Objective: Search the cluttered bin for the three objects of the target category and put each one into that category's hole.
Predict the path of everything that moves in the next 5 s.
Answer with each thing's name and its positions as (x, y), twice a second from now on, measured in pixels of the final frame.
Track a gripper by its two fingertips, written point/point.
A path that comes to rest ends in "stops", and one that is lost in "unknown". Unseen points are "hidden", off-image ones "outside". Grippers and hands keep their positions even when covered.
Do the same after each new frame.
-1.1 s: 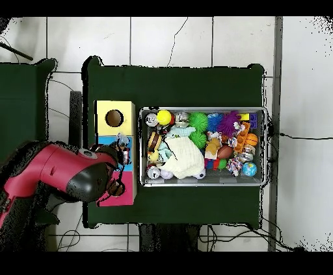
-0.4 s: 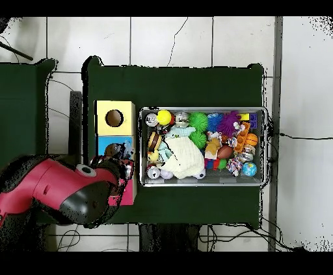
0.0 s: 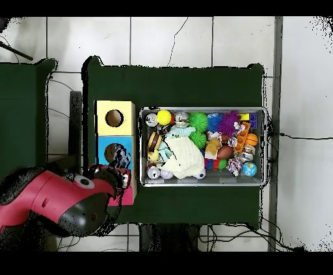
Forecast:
crumpled blue-white paper ball: (120, 155) (121, 155) (126, 151) (134, 146) (135, 145) (137, 146) (134, 150) (127, 154) (123, 153) stops
robot gripper: (114, 154)/(127, 157) (114, 154)/(127, 157) (121, 150)/(133, 153) (128, 145)/(140, 149) (129, 145)/(141, 148) (131, 145)/(143, 149) (128, 150)/(140, 154) (121, 153)/(133, 157) (118, 153)/(130, 157) stops

